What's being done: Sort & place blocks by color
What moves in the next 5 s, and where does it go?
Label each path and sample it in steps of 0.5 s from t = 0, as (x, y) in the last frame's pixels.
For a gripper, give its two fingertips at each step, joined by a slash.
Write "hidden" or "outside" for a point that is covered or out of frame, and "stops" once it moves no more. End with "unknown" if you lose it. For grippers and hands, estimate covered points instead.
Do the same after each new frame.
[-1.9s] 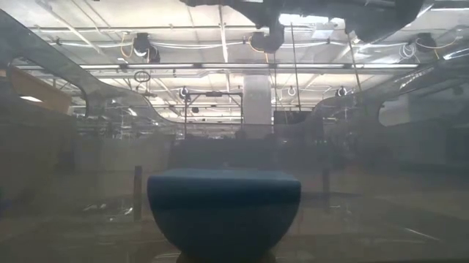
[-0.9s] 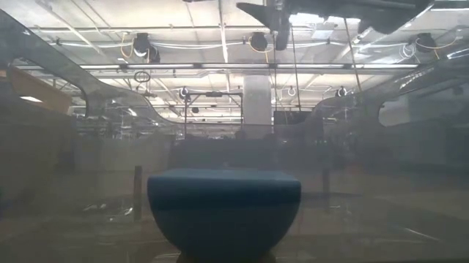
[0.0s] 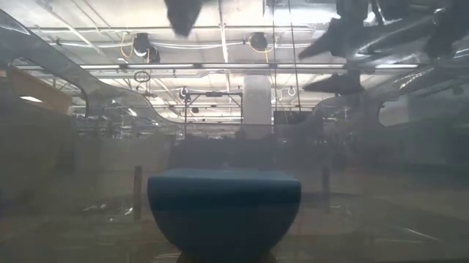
robot's left gripper: outside (249, 11)/outside (210, 53)/(199, 15) (228, 37)/outside outside outside (223, 22)/(221, 8) (224, 35)/(224, 23) stops
robot's right gripper: (298, 42)/(303, 73) (307, 63)/(312, 92) (313, 73)/(319, 102) (313, 75)/(319, 103) (307, 98)/(318, 114) (317, 121)/(330, 129) (343, 138)/(361, 143) (347, 144)/(366, 147) (343, 155)/(362, 157) (349, 166)/(363, 166) (350, 164)/(359, 165)

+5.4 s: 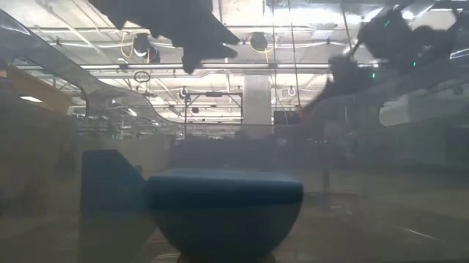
red block: (304, 114) (293, 77) (284, 60) (277, 67) (270, 61) (263, 54) (259, 52) (256, 52) (256, 55) (257, 54) (199, 52)
robot's left gripper: (235, 54)/(236, 43) (255, 67)/(261, 54) (265, 63)/(269, 48) (265, 62)/(271, 39) (264, 65)/(271, 41) (265, 60)/(270, 43) (265, 60)/(268, 51) (265, 63)/(270, 46) (266, 61)/(269, 50) (266, 58)/(268, 51) (262, 64)/(263, 57)
robot's right gripper: (302, 104)/(306, 111) (299, 71)/(299, 74) (285, 51)/(286, 51) (281, 56)/(281, 55) (275, 44)/(277, 43) (273, 39)/(274, 39) (256, 51)/(258, 49) (259, 46)/(262, 44) (261, 49)/(264, 46) (263, 60)/(269, 56) (290, 95)/(299, 85)

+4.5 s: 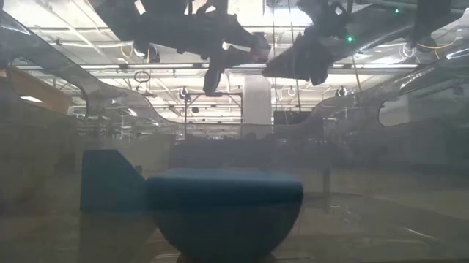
red block: (257, 54) (199, 52) (141, 49) hidden hidden hidden hidden hidden hidden hidden hidden
robot's left gripper: (266, 58)/(268, 51) (262, 64)/(263, 57) (195, 71)/(197, 62) outside outside outside (52, 42)/(49, 6) (159, 25)/outside (180, 31)/(176, 11) stops
robot's right gripper: (263, 60)/(269, 56) (290, 95)/(299, 85) (304, 117)/(316, 110) (304, 125)/(314, 121) (304, 125)/(315, 121) (303, 127)/(313, 123) (302, 139)/(311, 140) (313, 144)/(320, 144) (318, 158)/(325, 157) (317, 163)/(322, 161) (316, 160)/(319, 160)

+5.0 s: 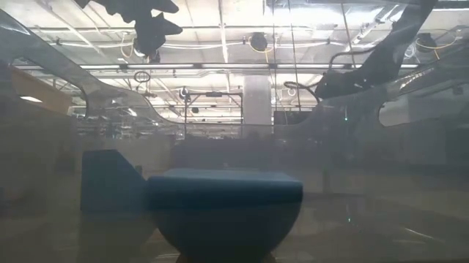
green block: hidden hidden hidden (253, 72) (247, 64) (244, 60) (238, 66) (202, 94) (170, 117) (157, 124) (144, 131)
robot's left gripper: (181, 32)/(177, 13) (195, 62)/(198, 48) (222, 64)/(227, 47) (241, 64)/(246, 45) (245, 75)/(252, 57) (248, 72)/(254, 55) (248, 69)/(252, 59) (234, 87)/(238, 79) (159, 121)/(165, 120) (133, 126)/(138, 128) (124, 138)/(133, 141)
robot's right gripper: (316, 160)/(319, 160) (284, 100)/(287, 104) (268, 69)/(268, 70) (252, 71)/(253, 68) (243, 52)/(245, 51) (242, 53)/(244, 52) (241, 55)/(244, 57) (271, 87)/(275, 92) (251, 100)/(261, 112) (240, 126)/(252, 137) (237, 130)/(249, 139)

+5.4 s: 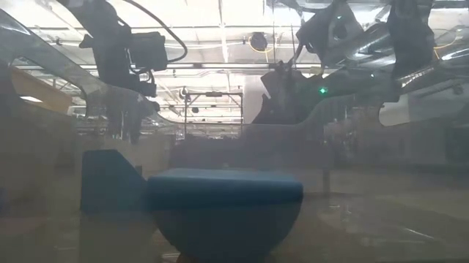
robot's left gripper: (125, 137)/(137, 141) (127, 141)/(137, 143) (130, 132)/(139, 133) (131, 105)/(141, 103) (131, 89)/(141, 84) stops
robot's right gripper: (238, 130)/(249, 140) (241, 131)/(251, 137) (239, 154)/(251, 156) (241, 155)/(252, 154) (244, 165)/(255, 164) (246, 164)/(252, 165) (235, 155)/(244, 159) (210, 137)/(226, 144) (217, 151)/(233, 156) (214, 170)/(230, 173) (220, 173)/(228, 173)

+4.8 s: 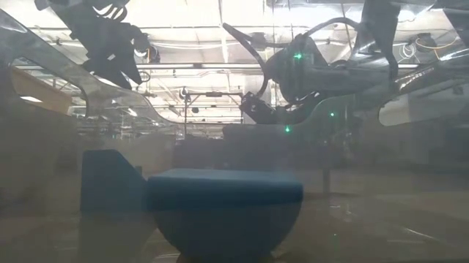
yellow block: hidden hidden (221, 110) (235, 126) hidden hidden hidden hidden hidden hidden hidden
robot's right gripper: (220, 173)/(229, 174) (212, 142)/(220, 144) (225, 102)/(232, 102) (232, 121)/(241, 122) (230, 89)/(243, 94) (248, 66)/(256, 78) (346, 17)/(343, 68) (335, 76)/(343, 101) (416, 103)/(435, 118) outside outside

